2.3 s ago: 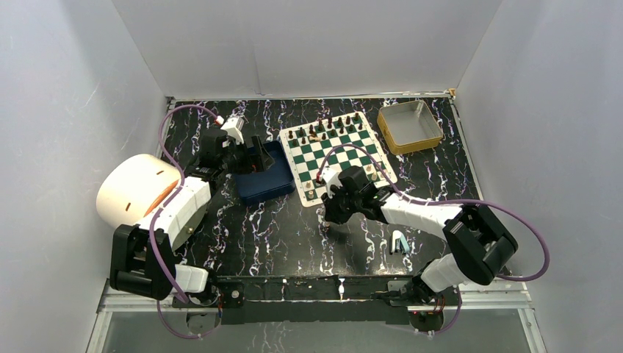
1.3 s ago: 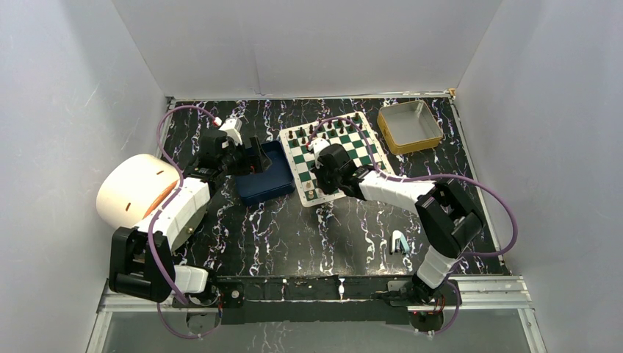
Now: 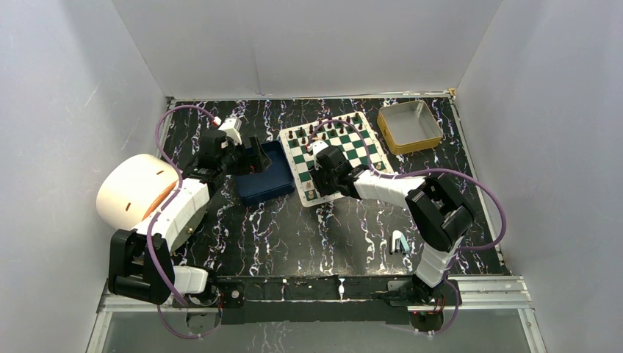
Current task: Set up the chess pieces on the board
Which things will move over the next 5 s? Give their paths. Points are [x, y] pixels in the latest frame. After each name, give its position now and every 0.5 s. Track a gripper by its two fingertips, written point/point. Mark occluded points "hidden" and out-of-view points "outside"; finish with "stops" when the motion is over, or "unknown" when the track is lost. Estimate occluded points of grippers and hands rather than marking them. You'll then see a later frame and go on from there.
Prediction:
robot's right gripper: [318, 188]/[324, 185] [311, 171]/[321, 165] [318, 148]/[326, 142] [310, 144]/[316, 136] [310, 142]/[315, 134] [310, 141]/[314, 133] [313, 146]/[317, 138] [312, 144]/[316, 136] [309, 148]/[312, 142] [309, 146]/[313, 137] [310, 142]/[315, 130]

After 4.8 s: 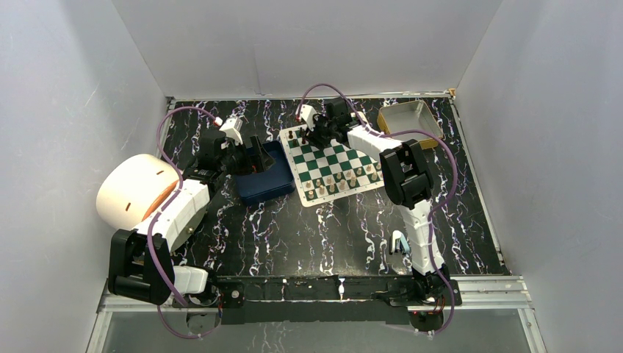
robot's right gripper: [310, 144]/[315, 132] [310, 143]/[315, 131] [311, 143]/[316, 131] [311, 145]/[316, 134] [311, 144]/[314, 139] [312, 144]/[313, 142] [316, 148]/[316, 148] [314, 144]/[318, 139] [311, 142]/[318, 137] [311, 145]/[317, 140] [310, 143]/[313, 140]

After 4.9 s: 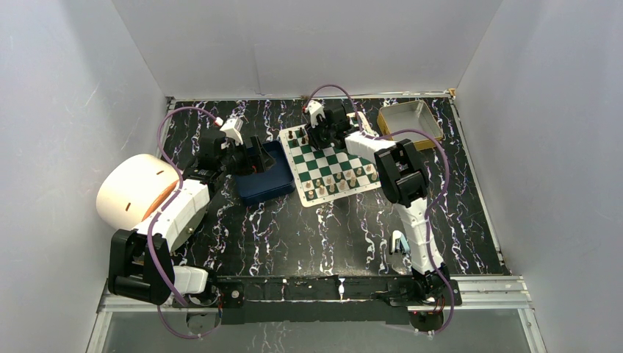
light wooden chess piece: hidden hidden [314, 138] [320, 146] [317, 153] [312, 154] [311, 153] [311, 151] [319, 151] [339, 153] [349, 155]
robot's left gripper: [254, 164]/[275, 160] [253, 163]/[274, 160] [256, 163]/[274, 161] [278, 158]/[293, 165] [289, 153]/[297, 172] [301, 148]/[309, 167] [306, 153]/[312, 165] [309, 150]/[314, 160] [307, 155]/[309, 158] [306, 144]/[308, 146] [312, 155]/[315, 157]
robot's right gripper: [309, 143]/[314, 139] [311, 142]/[312, 140] [320, 139]/[322, 138] [328, 146]/[330, 145] [320, 157]/[322, 156] [315, 156]/[316, 155] [313, 149]/[314, 148] [313, 153]/[315, 152] [326, 153]/[328, 152] [344, 157]/[346, 157] [351, 161]/[353, 160]

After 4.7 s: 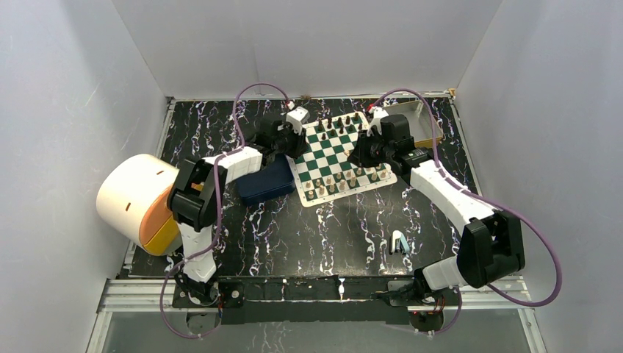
light wooden chess piece: [349, 154] [350, 155] [350, 159] [342, 169] [331, 178] [325, 181] [328, 169] [331, 164] hidden hidden hidden
robot's left gripper: [307, 147]/[310, 148] [309, 161]/[313, 163] [308, 155]/[315, 160] [315, 151]/[317, 167] [321, 167]/[319, 186] [325, 179]/[323, 187] [328, 170]/[328, 175] [330, 164]/[332, 171] [312, 161]/[325, 182] [271, 153]/[294, 167] [251, 153]/[278, 162]
robot's right gripper: [349, 159]/[351, 158] [352, 160]/[354, 160] [352, 164]/[354, 164] [340, 173]/[342, 173] [332, 183]/[333, 182] [327, 183]/[328, 182] [329, 169]/[333, 169] [334, 160]/[336, 160] [357, 163]/[359, 162] [365, 177]/[368, 177] [364, 175]/[366, 175]

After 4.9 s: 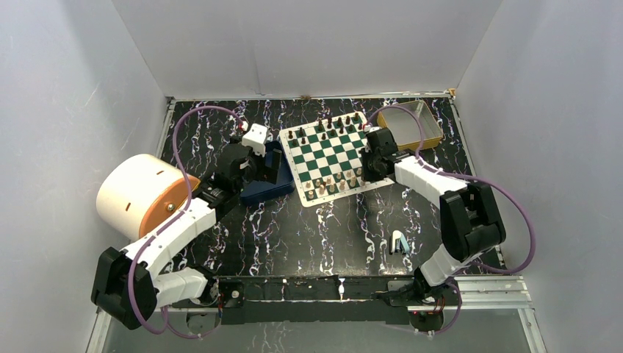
robot's right gripper: [364, 177]/[367, 177] [364, 176]/[366, 176] [362, 172]/[368, 172] [356, 163]/[362, 162] [333, 163]/[340, 163] [324, 176]/[331, 175] [321, 176]/[326, 175] [322, 176]/[326, 175] [323, 182]/[327, 181] stops

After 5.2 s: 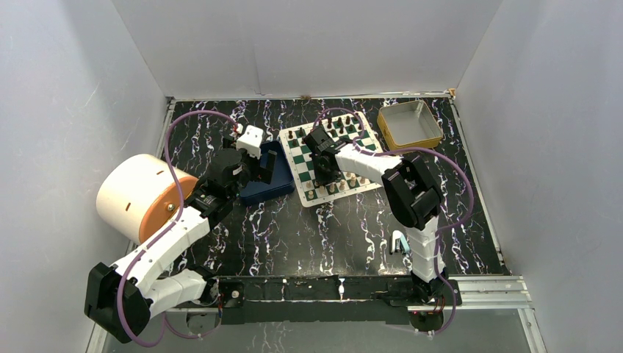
robot's left gripper: [245, 150]/[273, 159] [245, 150]/[273, 159] [246, 151]/[273, 160] [257, 152]/[279, 155] [261, 154]/[275, 151] [257, 166]/[271, 165] stops
robot's right gripper: [321, 184]/[325, 183] [323, 182]/[326, 181] [321, 175]/[323, 175] [319, 157]/[322, 157] [320, 143]/[322, 142] [319, 148]/[321, 147] [317, 151]/[320, 150] stops

